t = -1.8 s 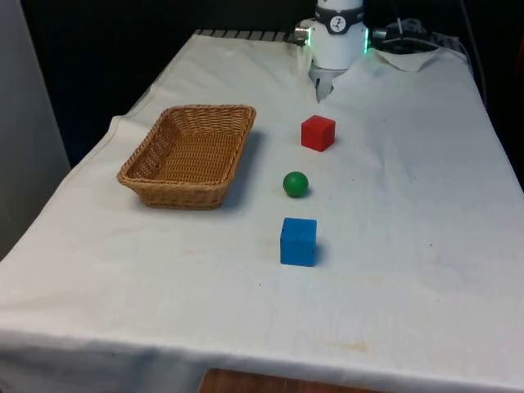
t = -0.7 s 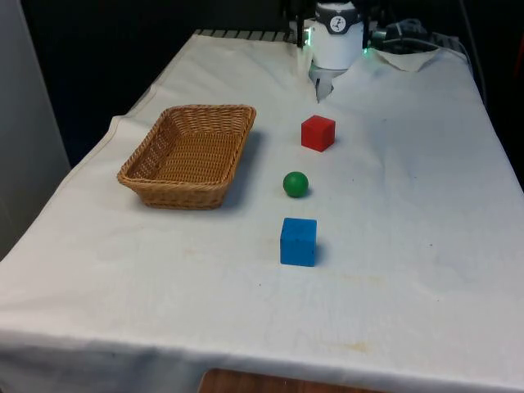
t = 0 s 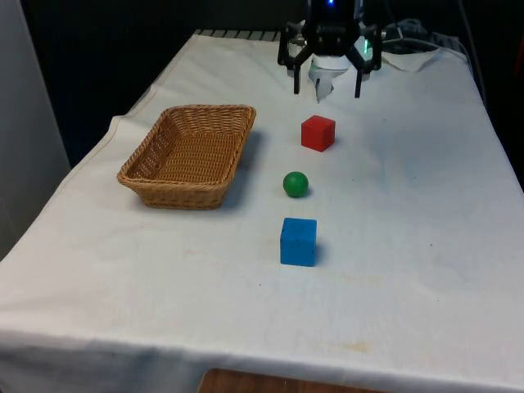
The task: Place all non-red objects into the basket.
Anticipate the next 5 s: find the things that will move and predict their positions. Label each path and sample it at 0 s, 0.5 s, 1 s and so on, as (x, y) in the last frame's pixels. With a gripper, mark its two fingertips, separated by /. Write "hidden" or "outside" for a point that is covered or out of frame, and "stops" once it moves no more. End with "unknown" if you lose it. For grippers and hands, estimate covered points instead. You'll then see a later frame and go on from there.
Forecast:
green ball: (296, 184) (296, 184) (296, 184) (296, 184) (296, 184) (296, 184) (295, 184) (293, 184) (292, 182) (286, 168) (272, 152)
black two-finger gripper: (296, 93)/(357, 97) (292, 117)/(351, 122) (290, 146)/(346, 153) (282, 158)/(337, 165) (276, 167)/(330, 175) (271, 176)/(324, 185) (271, 182)/(318, 190) (275, 184)/(311, 191) (278, 185)/(306, 190) (270, 171)/(300, 176) (256, 156)/(286, 161)

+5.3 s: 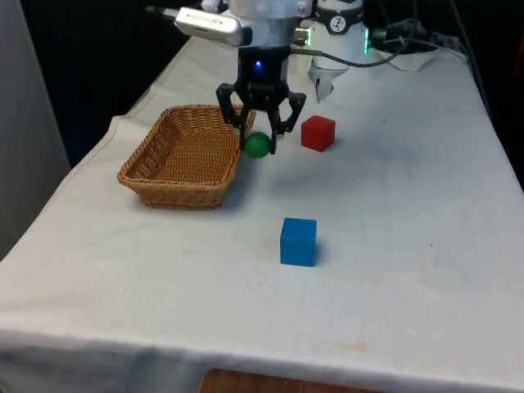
green ball: (257, 145) (227, 134) (201, 132) (194, 139) (186, 145) (179, 150) (175, 148) stops
black two-finger gripper: (242, 150)/(273, 154) (211, 138)/(242, 143) (186, 136)/(216, 141) (176, 140)/(214, 148) (165, 145)/(211, 154) (160, 147)/(213, 158) (173, 141)/(227, 150) (190, 140)/(247, 148) (216, 147)/(275, 154) (242, 155)/(303, 160) (268, 171)/(332, 176)

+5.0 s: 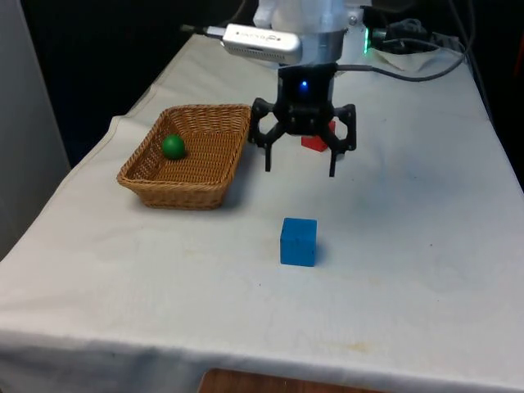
blue cube: (298, 242) (298, 242) (298, 242) (299, 244) (299, 245) (300, 245) (300, 245) (300, 245) (299, 245) (298, 243) (293, 232)
black two-finger gripper: (268, 171)/(332, 176) (275, 198)/(340, 203) (276, 222)/(341, 226) (280, 232)/(345, 236) (281, 228)/(348, 229) (285, 225)/(352, 223) (282, 232)/(348, 227) (276, 241)/(341, 235) (275, 249)/(330, 244) (278, 255)/(318, 252) (273, 243)/(313, 240)

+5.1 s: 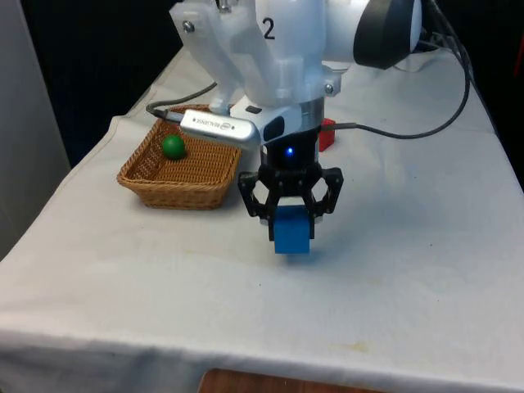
blue cube: (292, 229) (272, 209) (253, 189) (233, 169) (214, 151) (198, 133) (194, 133) (190, 133) (192, 143) (195, 151) (201, 160)
black two-finger gripper: (272, 241)/(312, 238) (252, 220)/(293, 219) (233, 199)/(273, 199) (213, 178)/(254, 179) (196, 159)/(236, 160) (180, 142)/(219, 142) (177, 141)/(213, 142) (174, 140)/(208, 142) (175, 150)/(210, 152) (171, 149)/(212, 152) (165, 144)/(217, 148)

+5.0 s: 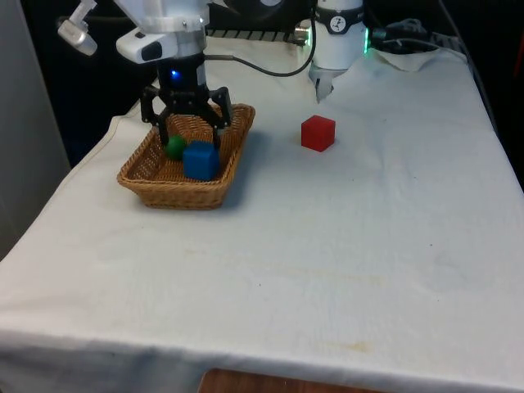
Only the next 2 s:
black two-finger gripper: (165, 144)/(217, 148) (174, 136)/(226, 139) (183, 128)/(236, 130) (211, 132)/(265, 134) (239, 139)/(295, 141)

